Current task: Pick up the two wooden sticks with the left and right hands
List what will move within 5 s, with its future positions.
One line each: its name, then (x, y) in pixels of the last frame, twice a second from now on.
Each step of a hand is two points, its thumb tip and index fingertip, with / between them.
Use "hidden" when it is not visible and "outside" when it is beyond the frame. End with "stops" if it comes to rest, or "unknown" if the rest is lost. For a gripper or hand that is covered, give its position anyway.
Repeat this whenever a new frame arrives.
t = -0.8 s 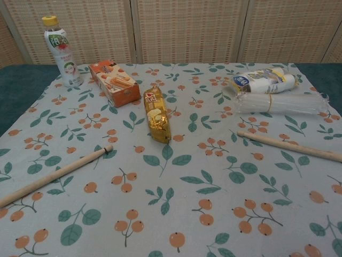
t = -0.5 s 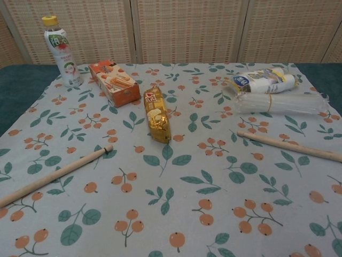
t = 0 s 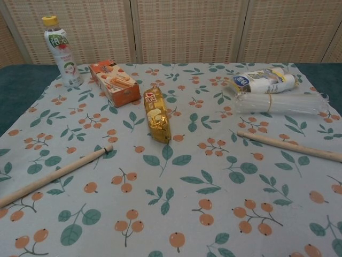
wooden stick with black mark: (53, 176) (53, 176) (53, 176) (53, 176) (53, 177) (50, 170) (46, 150) (44, 137) (39, 137) (34, 136) (32, 136)
left hand: outside outside (45, 182)/(48, 167) (42, 186)/(42, 173) (41, 189)/(38, 176) (40, 183)/(32, 173) (38, 163)/(28, 155) (35, 150)/(26, 141) (29, 149)/(20, 140) (24, 149)/(15, 140) (22, 149)/(13, 140)
right hand: outside outside outside outside outside outside outside outside (330, 149)/(330, 135) (317, 158)/(319, 146) (315, 162)/(317, 151)

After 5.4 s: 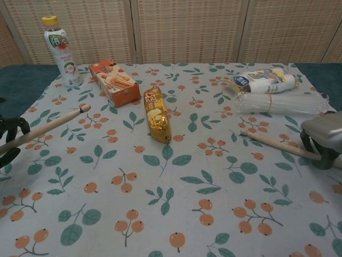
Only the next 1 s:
wooden stick with black mark: (29, 137) (25, 131) (15, 123)
plain wooden stick: (297, 151) (296, 152) (298, 135)
left hand: (19, 150)/(9, 141) (13, 145)/(3, 136) (4, 137)/(0, 128)
right hand: (314, 163)/(311, 153) (312, 163)/(310, 153) (312, 149)/(322, 142)

